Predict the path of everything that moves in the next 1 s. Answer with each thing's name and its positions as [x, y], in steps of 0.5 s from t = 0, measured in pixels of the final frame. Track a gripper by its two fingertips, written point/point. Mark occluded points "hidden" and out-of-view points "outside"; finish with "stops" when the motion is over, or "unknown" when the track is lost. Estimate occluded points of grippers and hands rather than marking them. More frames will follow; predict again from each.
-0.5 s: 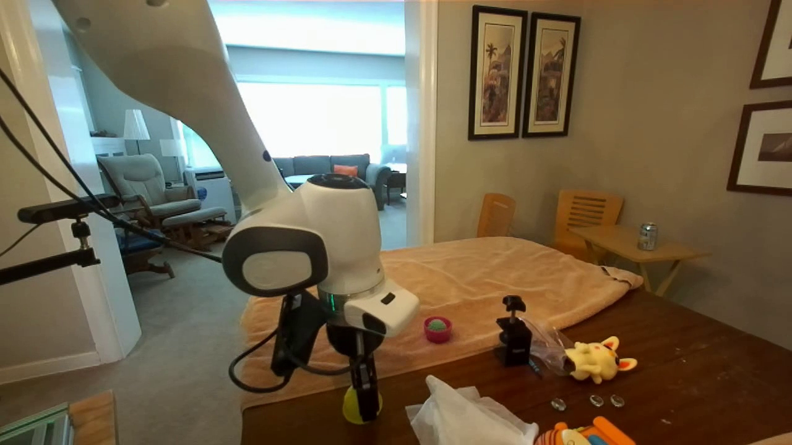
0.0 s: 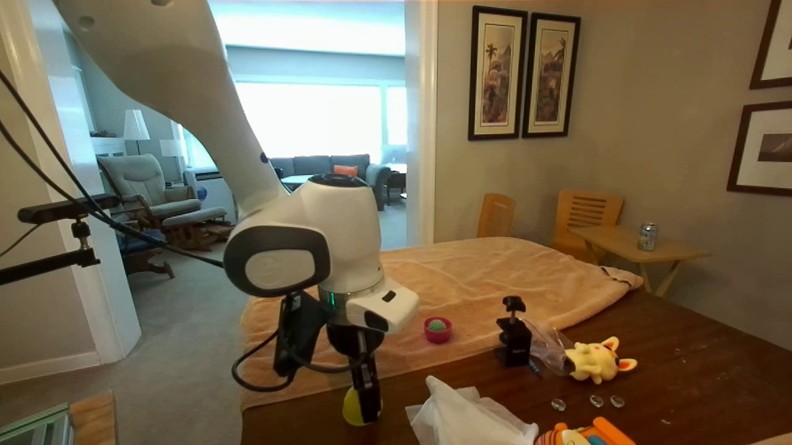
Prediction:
gripper: [370, 417]/[364, 388] [375, 418]/[364, 374] [375, 392]/[362, 354]

